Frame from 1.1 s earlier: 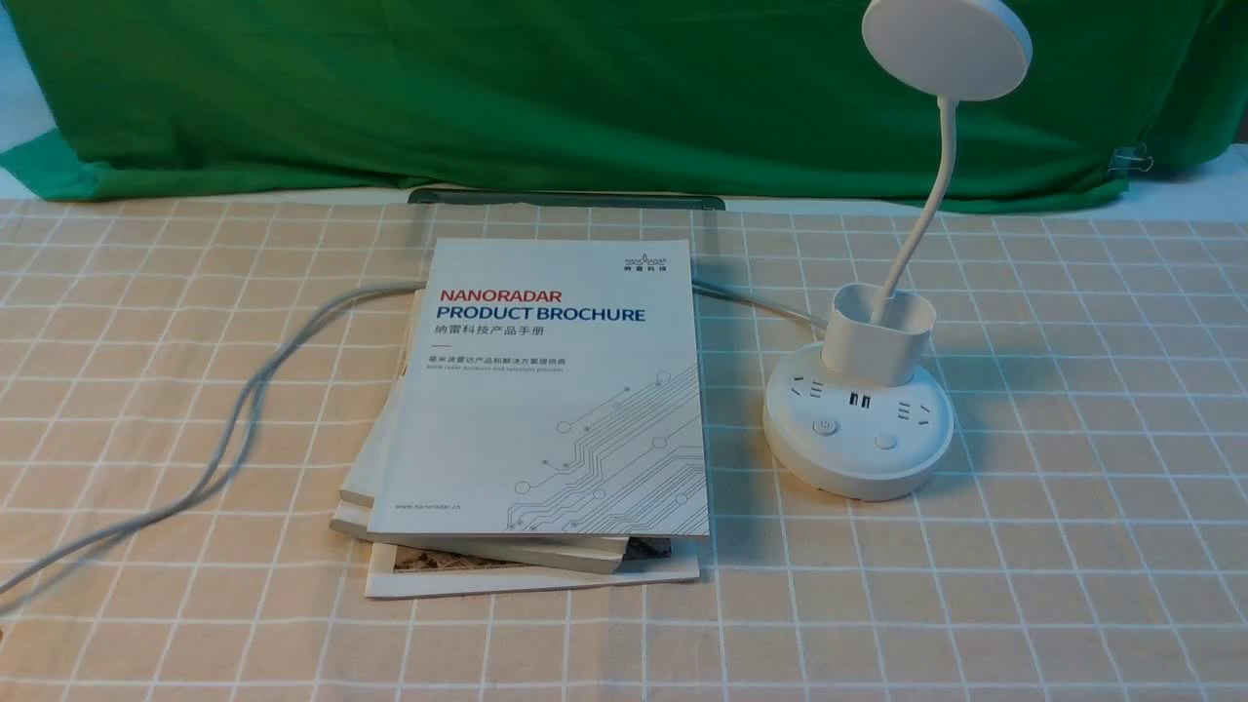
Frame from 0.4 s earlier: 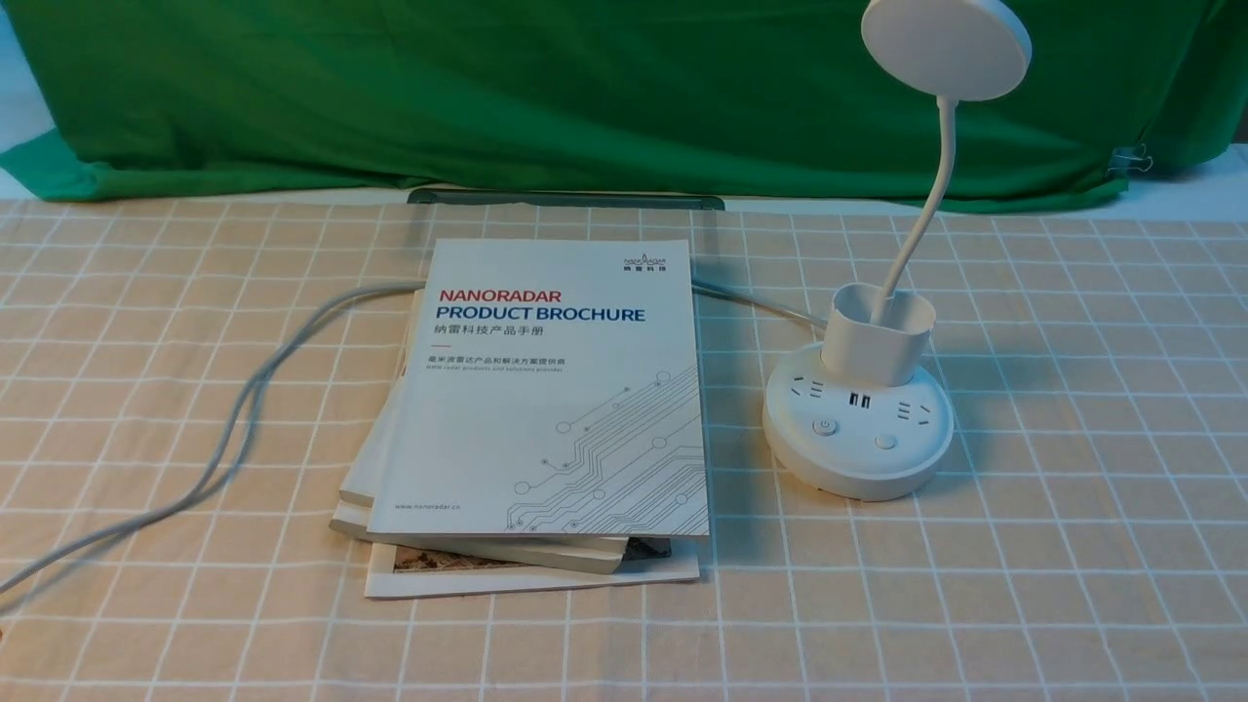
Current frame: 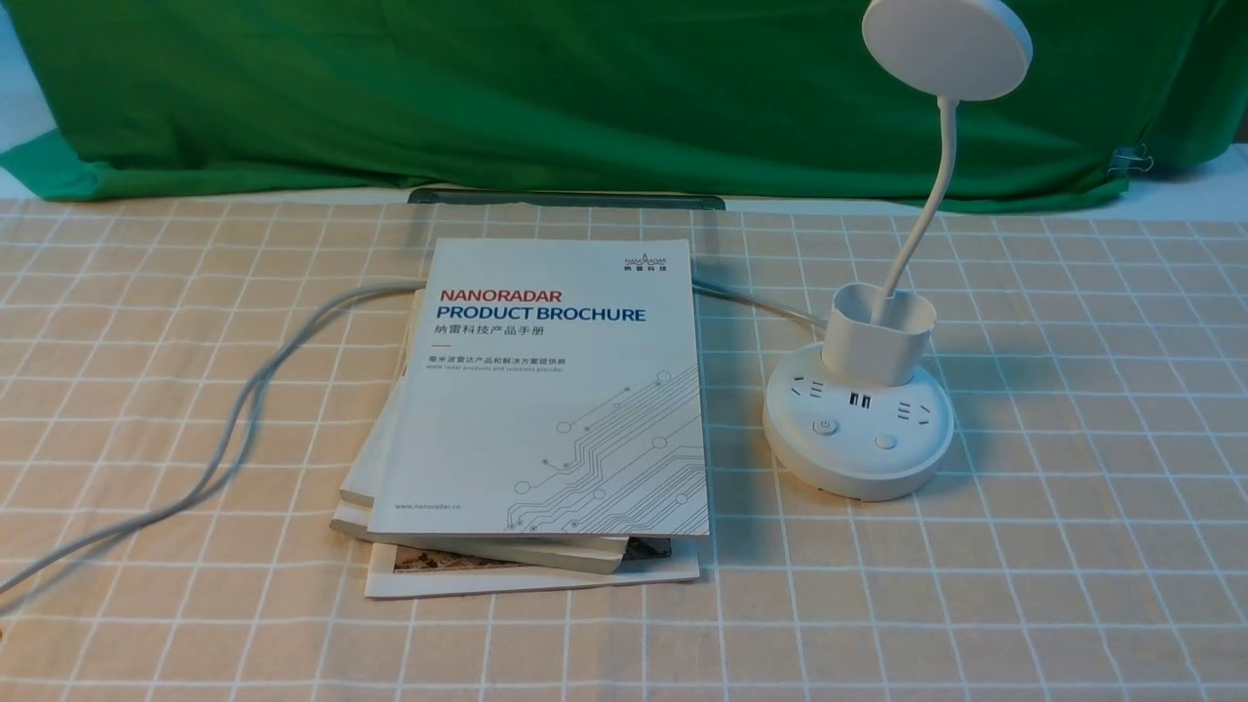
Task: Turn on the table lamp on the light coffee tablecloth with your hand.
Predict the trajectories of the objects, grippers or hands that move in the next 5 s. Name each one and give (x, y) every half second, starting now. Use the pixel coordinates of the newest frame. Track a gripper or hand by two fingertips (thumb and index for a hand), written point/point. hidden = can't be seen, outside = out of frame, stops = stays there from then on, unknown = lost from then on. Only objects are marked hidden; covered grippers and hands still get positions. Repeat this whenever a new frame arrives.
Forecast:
black robot hand: outside outside outside outside outside outside (899, 381)/(863, 446) (888, 388)/(853, 452) (894, 377)/(863, 439) (1013, 316)/(1007, 372) (1246, 380)/(1242, 431)
robot's right gripper: outside outside outside outside (1117, 370)/(1122, 368) (924, 427)/(928, 424) (893, 420)/(897, 418) (887, 429)/(891, 427) (880, 437)/(884, 435) (1017, 308)/(1023, 305) outside

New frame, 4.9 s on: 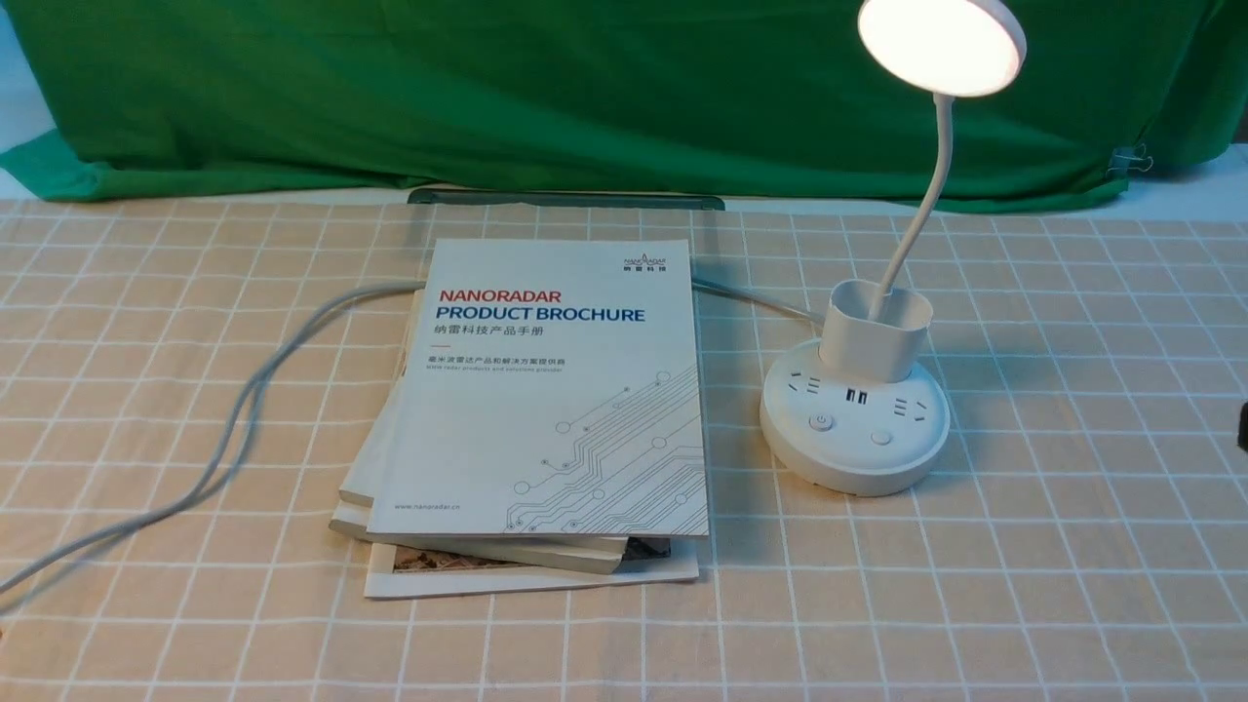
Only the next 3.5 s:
robot's right gripper: (1246, 420)/outside outside outside outside stops

